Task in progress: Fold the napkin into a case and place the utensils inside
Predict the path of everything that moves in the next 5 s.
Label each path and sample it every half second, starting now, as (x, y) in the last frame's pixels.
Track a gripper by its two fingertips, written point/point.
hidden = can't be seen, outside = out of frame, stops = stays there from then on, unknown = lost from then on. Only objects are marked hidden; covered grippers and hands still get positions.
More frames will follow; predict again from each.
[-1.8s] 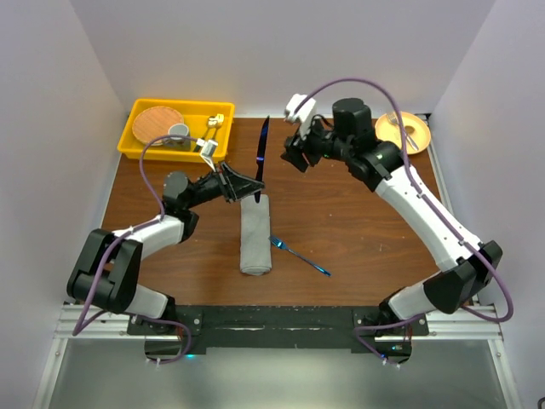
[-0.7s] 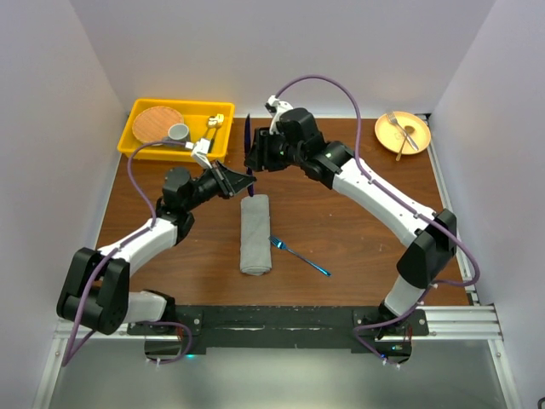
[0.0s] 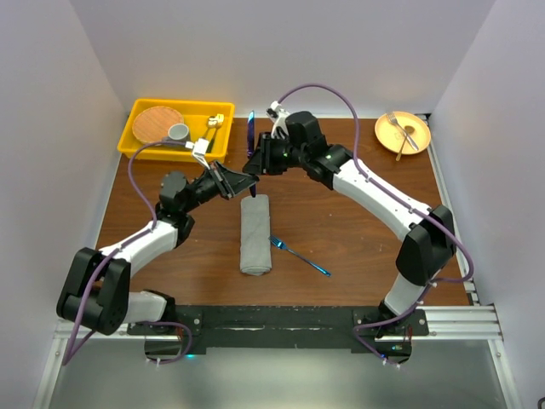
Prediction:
iridescent blue knife: (252, 153) (256, 152) (265, 152) (262, 162) (261, 165) (261, 167) (260, 169) (253, 181) (247, 191) (246, 196) (247, 198)
robot's left gripper: (257, 177)/(257, 177) (260, 176)/(260, 176) (231, 152)/(240, 156) (242, 149)/(251, 151) (246, 149)/(256, 151) (254, 152)/(261, 153) (259, 153)/(260, 153) (250, 168)/(252, 168) (244, 181)/(246, 180) (244, 184)/(246, 184) (245, 185)/(247, 185)
robot's right gripper: (246, 168)/(251, 168) (249, 166)/(250, 167) (258, 168)/(259, 168) (255, 180)/(256, 180) (255, 182)/(256, 182) (255, 182)/(256, 182) (256, 183)/(257, 183) (260, 175)/(273, 171) (267, 188)/(273, 187) (265, 197)/(272, 197) (264, 199)/(271, 199)

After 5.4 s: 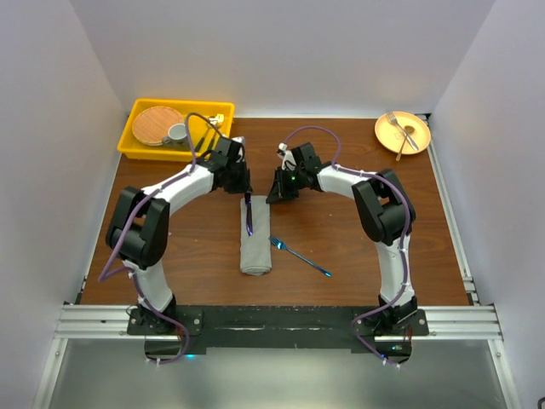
iridescent blue knife: (249, 203) (249, 211) (249, 218) (250, 224) (249, 229) stops
metallic blue fork: (299, 256) (299, 256) (299, 256) (299, 256) (299, 256) (299, 256) (299, 256) (299, 256) (299, 256) (300, 251) (300, 208)
robot's left gripper: (247, 191)/(249, 191) (247, 201)/(249, 201) (248, 206)/(250, 206) (247, 213)/(250, 213) (249, 219)/(251, 219) (246, 220)/(253, 219) (240, 198)/(257, 197) (209, 162)/(226, 159) (206, 172)/(223, 169) (198, 172)/(214, 168) (210, 174)/(227, 172)
robot's right gripper: (267, 202)/(268, 202) (267, 203)/(268, 203) (267, 203)/(267, 203) (267, 203)/(267, 203) (267, 203)/(267, 203) (266, 203)/(266, 203) (264, 193)/(276, 192) (304, 238)/(310, 229) (305, 261)/(309, 253) (299, 256)/(300, 254) (304, 215)/(304, 215)

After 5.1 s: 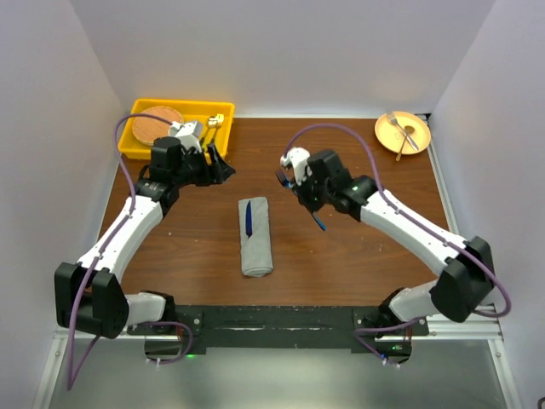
metallic blue fork: (301, 200) (281, 184) (270, 186) (263, 185) (264, 182) (266, 165) (260, 169) (260, 172) (259, 174) (257, 177) (250, 179)
robot's left gripper: (217, 172)/(233, 171) (251, 163)/(261, 167) (268, 171)/(269, 171) (263, 167)/(263, 167) (262, 166)/(263, 167) (243, 150)/(249, 148) (252, 159)/(256, 158) (252, 161)/(257, 160) (254, 163)/(257, 163) (256, 164)/(256, 164) (245, 170)/(245, 170)
robot's right gripper: (300, 202)/(300, 202) (282, 186)/(282, 186) (272, 189)/(272, 188) (267, 199)/(277, 189) (266, 204)/(266, 204) (264, 184)/(264, 184) (260, 188)/(260, 188) (260, 192)/(261, 192) (259, 194)/(259, 194) (256, 197)/(261, 194) (268, 187)/(276, 185)

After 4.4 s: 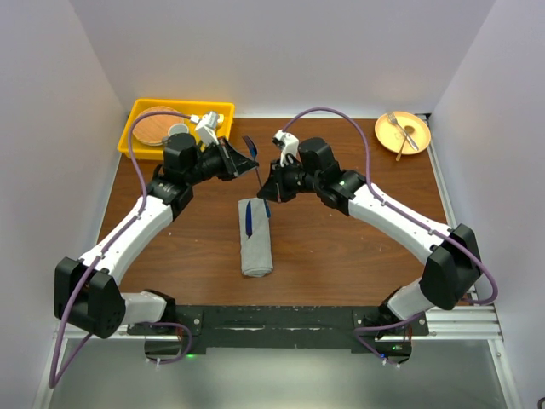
metallic blue fork: (259, 176) (252, 178) (248, 182) (249, 186) (253, 192) (255, 204) (256, 216) (257, 221) (258, 226) (258, 229) (258, 230)
robot's left gripper: (257, 163)/(257, 163) (247, 166)/(247, 166) (247, 170)/(247, 170) (247, 175)/(247, 175) (253, 180)/(253, 180) (257, 190)/(257, 190) (257, 207)/(257, 207) (257, 213)/(257, 213) (258, 216)/(258, 216) (258, 221)/(260, 221) (255, 200)/(267, 198)
robot's right gripper: (259, 195)/(259, 195) (263, 187)/(273, 184) (267, 203)/(273, 203) (265, 204)/(271, 204) (263, 201)/(268, 202) stops

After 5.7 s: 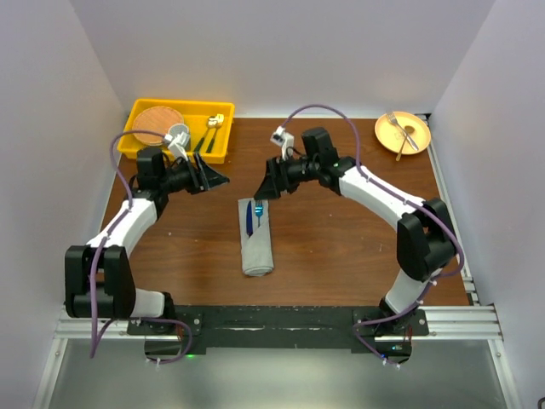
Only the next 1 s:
robot's left gripper: (220, 182)/(229, 180) (246, 216)/(246, 216) (249, 213)/(249, 213)
robot's right gripper: (254, 199)/(266, 192) (248, 240)/(254, 237) (248, 242)/(254, 240)

